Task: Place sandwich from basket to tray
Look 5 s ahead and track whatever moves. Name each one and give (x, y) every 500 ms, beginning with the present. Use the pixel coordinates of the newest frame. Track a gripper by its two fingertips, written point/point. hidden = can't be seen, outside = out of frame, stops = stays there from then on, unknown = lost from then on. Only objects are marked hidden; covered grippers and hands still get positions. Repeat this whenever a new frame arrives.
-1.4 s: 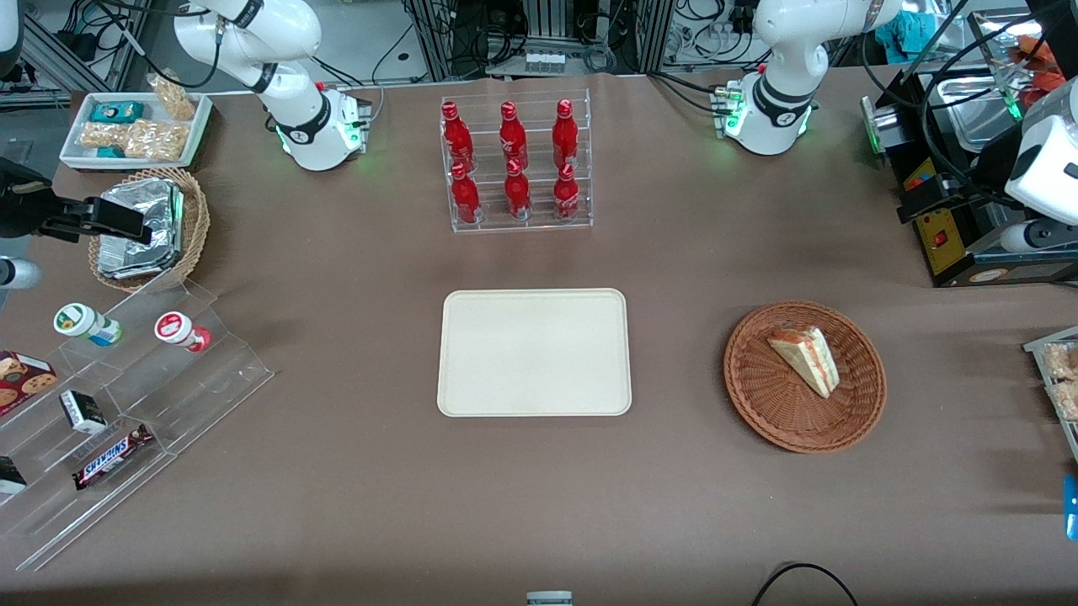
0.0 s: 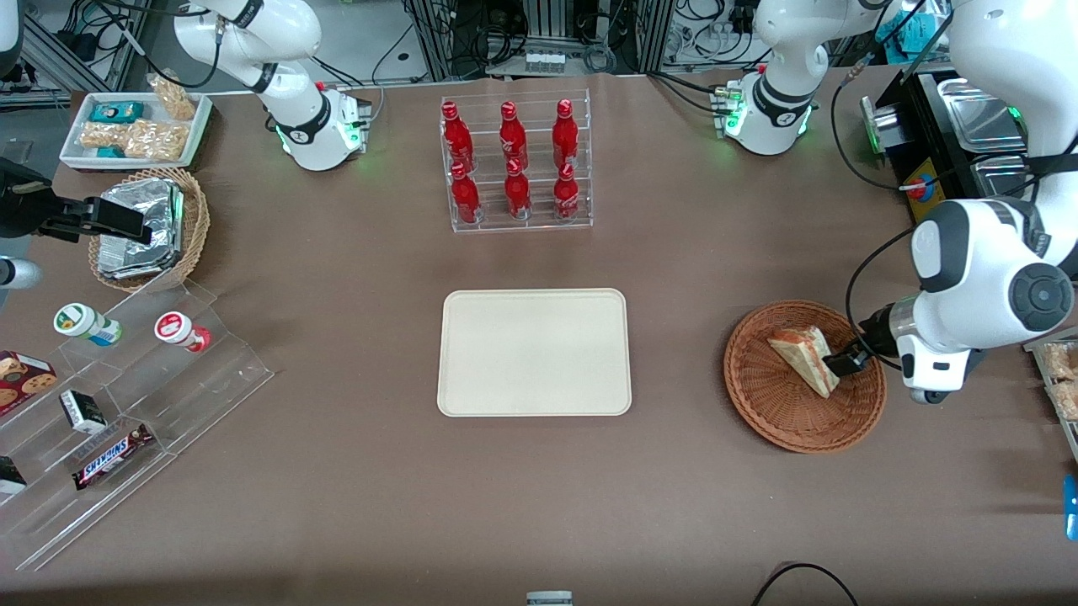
wrapped triangular sandwich: (807, 359) (807, 359) (807, 359) (753, 355) (663, 349) (576, 343) (548, 343) hidden hidden (546, 343) (546, 343)
gripper: (828, 361)/(861, 328) (809, 366)/(839, 333) (794, 366)/(823, 335) (799, 357)/(811, 344) (717, 349)/(727, 345) (571, 322)/(578, 320) (545, 326)/(553, 325) (527, 338)/(559, 332) (562, 357)/(611, 343) (727, 296)/(787, 289) (862, 239)/(931, 235)

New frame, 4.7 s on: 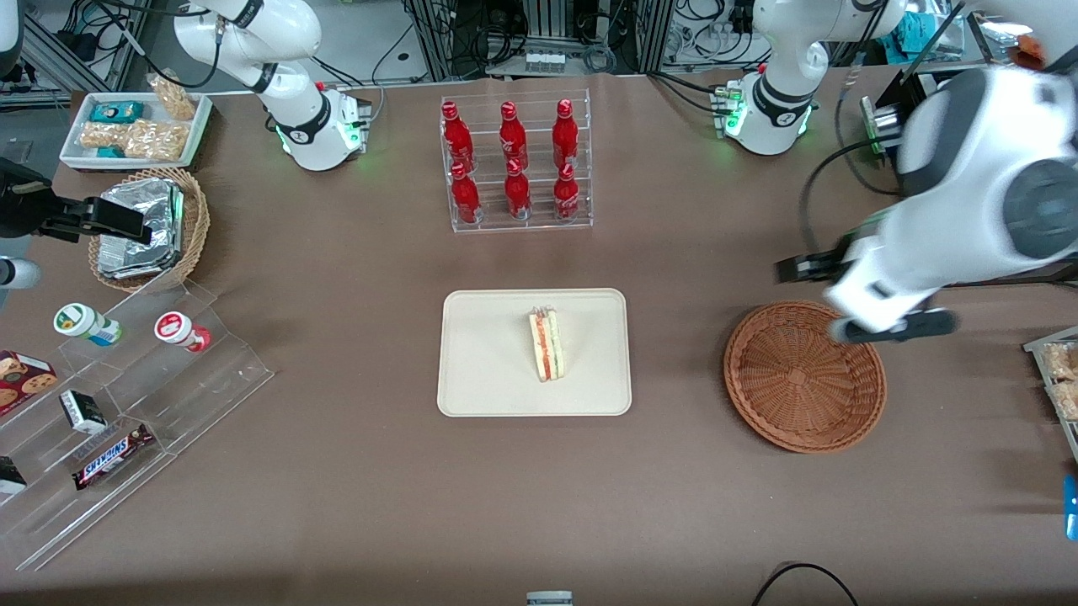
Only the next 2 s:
gripper: (787, 276)/(850, 268) (881, 226)/(952, 221) (890, 220)/(963, 215) (873, 206)/(944, 200) (881, 203)/(953, 198)

